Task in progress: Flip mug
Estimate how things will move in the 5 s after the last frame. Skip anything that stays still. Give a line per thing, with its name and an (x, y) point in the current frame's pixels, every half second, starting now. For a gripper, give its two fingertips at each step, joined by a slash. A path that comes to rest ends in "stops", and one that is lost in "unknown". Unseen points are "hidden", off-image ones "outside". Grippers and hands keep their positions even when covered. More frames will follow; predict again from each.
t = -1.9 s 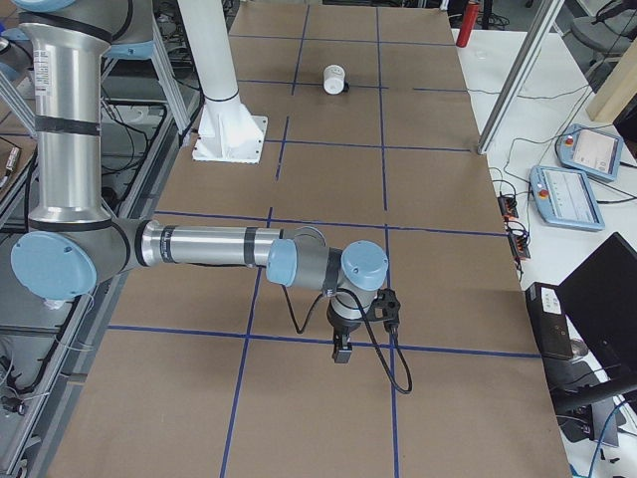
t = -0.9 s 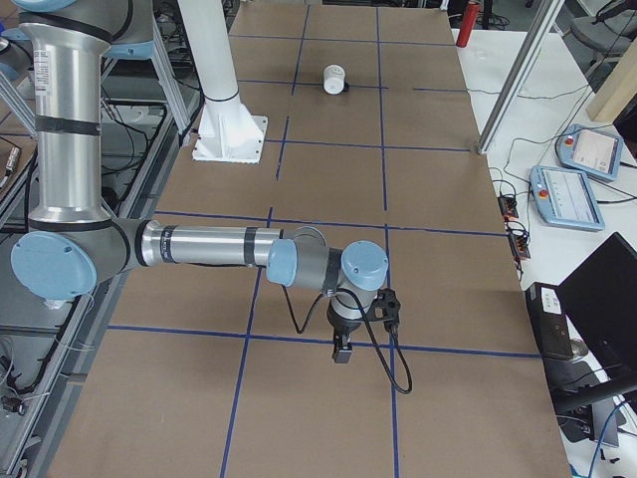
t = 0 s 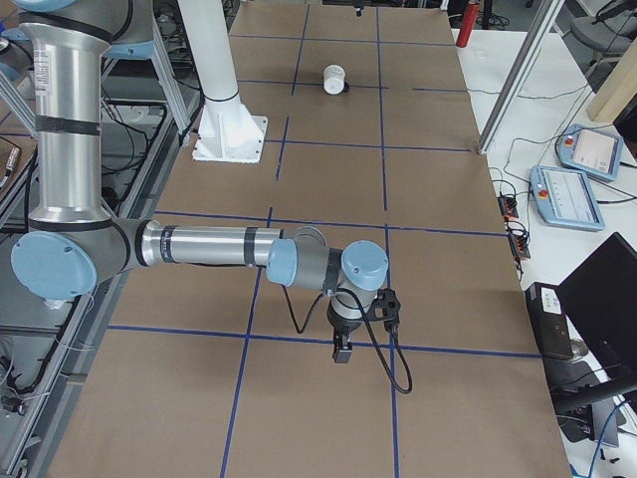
white mug: (334, 80) (334, 80) (334, 80) (334, 80) (334, 80) (334, 82) (333, 85) (340, 98) (346, 113) (343, 119) (340, 125)
right gripper: (359, 16)/(359, 14) (354, 33)/(354, 30) (349, 46)/(348, 44) (343, 58)/(343, 59) (339, 68)/(338, 70) (335, 71)/(335, 73) (332, 74)/(332, 76) (340, 91)/(340, 90) (348, 110)/(348, 107) (347, 120)/(347, 117) (344, 128)/(344, 125)

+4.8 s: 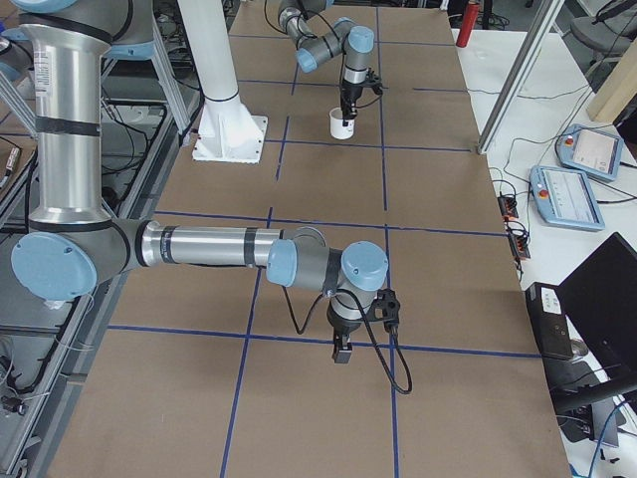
white mug: (341, 123) (337, 128) (333, 133) stops
right gripper: (345, 126)/(345, 123) (341, 132)/(341, 129) (336, 137)/(336, 134) (344, 116)/(344, 113) (353, 90)/(353, 87) (362, 65)/(362, 62) outside outside outside outside outside

